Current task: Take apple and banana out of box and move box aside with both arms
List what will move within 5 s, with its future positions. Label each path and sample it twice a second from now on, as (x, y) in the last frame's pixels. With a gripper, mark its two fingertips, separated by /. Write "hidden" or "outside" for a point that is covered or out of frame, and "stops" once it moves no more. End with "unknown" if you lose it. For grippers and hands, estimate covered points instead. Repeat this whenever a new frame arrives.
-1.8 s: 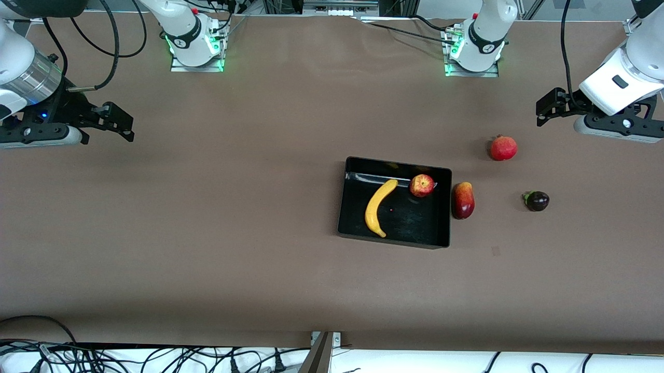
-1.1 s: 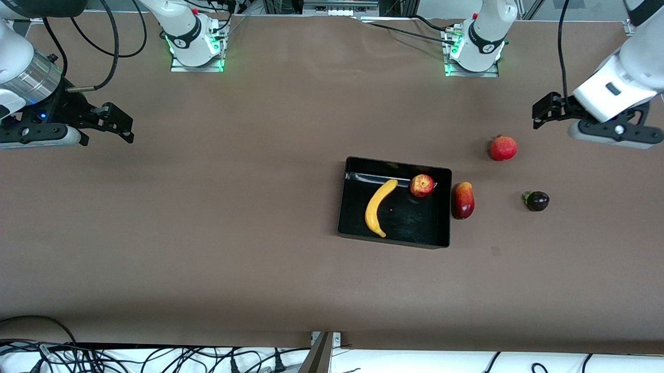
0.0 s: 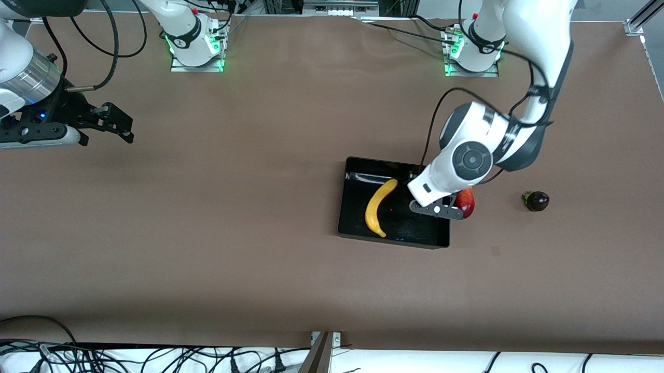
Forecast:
robot's left gripper: (412, 183)/(442, 188) (408, 187)/(436, 192) (407, 184)/(431, 187) (425, 185)/(445, 184) (463, 158)/(486, 160) (456, 161)/(474, 164) (459, 159)/(486, 164) (440, 162)/(471, 170) (376, 184)/(404, 192) (363, 194)/(390, 199) (369, 200)/(387, 202)

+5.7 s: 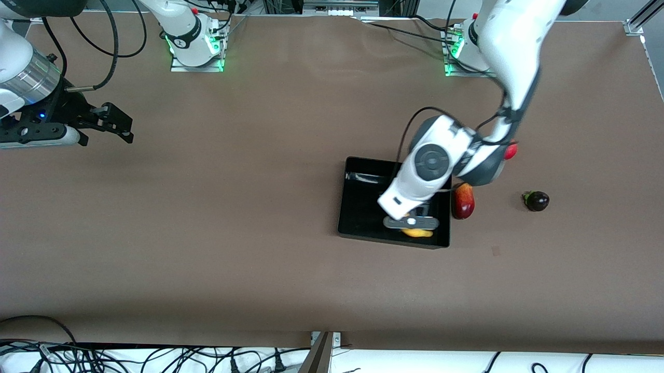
yellow banana: (409, 211) (467, 204) (507, 213) (503, 213) stops
robot's left gripper: (393, 206)/(403, 206) (470, 210)/(482, 210) (497, 212)/(507, 213) (493, 214)/(516, 219) (527, 189)/(564, 196) (558, 153)/(603, 156) (548, 139)/(589, 140) (547, 139)/(588, 140) (545, 139)/(587, 141) (543, 140)/(585, 141) (538, 140)/(579, 142)
robot's right gripper: (89, 143)/(130, 140) (89, 143)/(130, 140) (89, 143)/(130, 140) (89, 143)/(130, 140) (89, 143)/(130, 140) (89, 143)/(130, 140) (89, 143)/(130, 140) (89, 142)/(130, 140) (123, 149)/(162, 143) (206, 148)/(240, 142) (304, 153)/(334, 156)

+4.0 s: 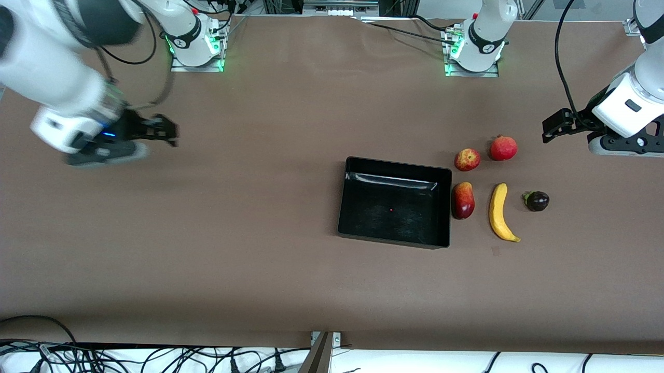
black rectangular box: (395, 202) (395, 202) (395, 202) (395, 203) (393, 206) (383, 216) (340, 228) (259, 225) (204, 211) (191, 203) (190, 203)
robot's left gripper: (545, 139)/(587, 141) (543, 140)/(584, 141) (538, 140)/(579, 142) (537, 139)/(578, 142) (534, 138)/(574, 141) (529, 137)/(569, 141) stops
robot's right gripper: (131, 150)/(169, 144) (214, 147)/(248, 142) (309, 154)/(338, 157) (329, 170)/(356, 174) (334, 175)/(349, 177) (337, 184)/(338, 184) (285, 200)/(287, 201) (200, 205)/(202, 204) (150, 195)/(151, 195) (148, 186)/(150, 186) (138, 186)/(150, 185)

